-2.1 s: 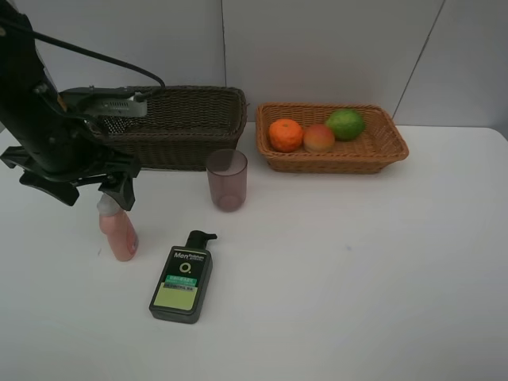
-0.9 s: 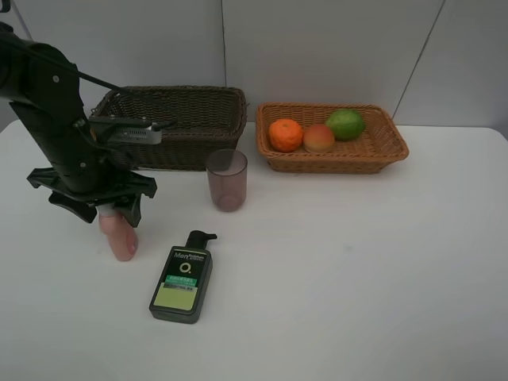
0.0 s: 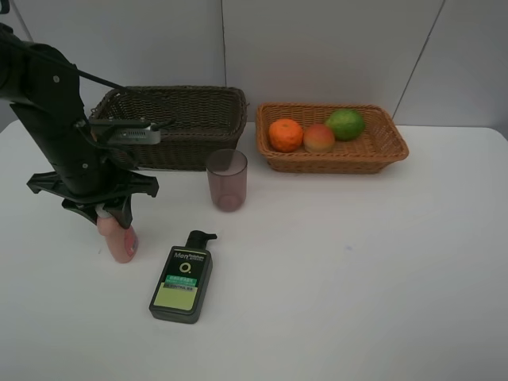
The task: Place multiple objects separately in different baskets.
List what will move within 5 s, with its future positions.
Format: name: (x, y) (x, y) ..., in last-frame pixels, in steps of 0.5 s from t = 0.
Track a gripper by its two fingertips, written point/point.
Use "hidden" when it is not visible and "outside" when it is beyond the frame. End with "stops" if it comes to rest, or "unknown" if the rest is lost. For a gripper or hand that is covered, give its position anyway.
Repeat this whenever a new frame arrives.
pink bottle with white cap: (117, 233) (114, 233) (113, 165) (123, 109) (129, 58) (139, 63) (151, 84) (161, 101) (166, 118) stops
black gripper: (98, 224)/(127, 228) (95, 223)/(124, 227) (93, 154)/(123, 159) (103, 98)/(132, 102) (108, 44)/(136, 47) (120, 49)/(146, 52) (137, 72)/(160, 74) (149, 91)/(170, 92) (153, 105)/(174, 105) (153, 102)/(180, 102) (118, 108)/(160, 109)

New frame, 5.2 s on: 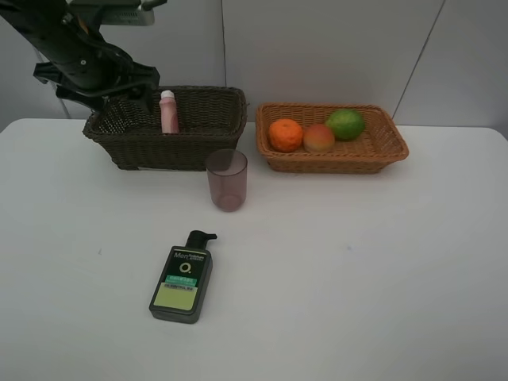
translucent purple cup: (227, 180) (227, 180) (227, 180) (227, 180) (227, 180) (228, 180) (230, 180) (232, 179) (231, 176) (216, 145) (202, 114)
black gripper: (100, 112)/(150, 113) (90, 139)/(145, 135) (129, 151)/(182, 153) (168, 148)/(222, 152) (178, 163)/(231, 161) (182, 171)/(226, 168) (196, 177)/(224, 172) (210, 182)/(221, 175) (208, 179)/(219, 172) (193, 147)/(204, 140) (177, 114)/(188, 108)

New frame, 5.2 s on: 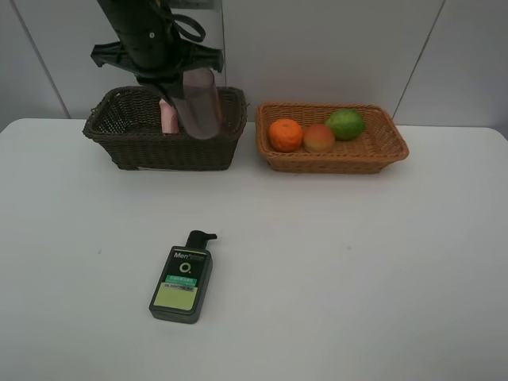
translucent purple cup: (198, 104) (187, 86) (197, 110) (203, 120) (206, 122) stops
black gripper: (172, 104)/(183, 98) (166, 87)/(176, 82) (177, 113)/(186, 109) (172, 117)/(192, 113) (160, 110)/(194, 107) (157, 126)/(190, 126) (169, 181)/(172, 193) (174, 197)/(142, 218) (190, 213)/(126, 231) (202, 229)/(129, 236) (211, 239)/(137, 241)

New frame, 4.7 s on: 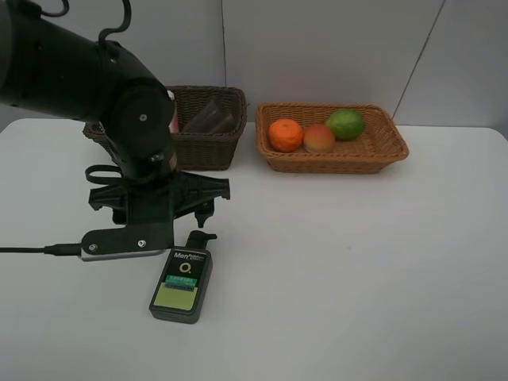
black pump bottle with green label: (183, 279) (183, 279) (183, 279) (183, 279) (183, 279) (183, 278) (185, 278) (186, 273) (198, 227) (199, 149) (159, 86)
black gripper: (201, 228)/(131, 232) (219, 248)/(142, 249) (210, 260)/(128, 262) (212, 263)/(133, 264) (214, 273)/(142, 272) (214, 280)/(150, 279) (212, 280)/(157, 279) (212, 274)/(159, 275) (208, 215)/(172, 238) (206, 146)/(177, 149) (151, 97)/(161, 89)

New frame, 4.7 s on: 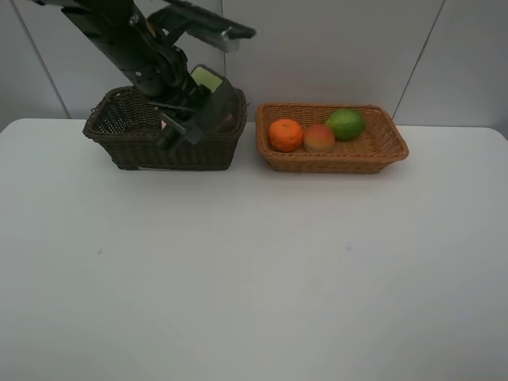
black pump bottle with green label: (196, 106) (131, 72) (127, 74) (137, 87) (143, 103) (146, 113) (147, 117) stops
black gripper: (205, 112)/(176, 94) (111, 86)/(149, 86) (109, 84)/(145, 85) (119, 95)/(154, 95) (121, 103)/(162, 103) (100, 90)/(149, 90) (61, 73)/(116, 72) (6, 96)/(56, 98) outside outside outside

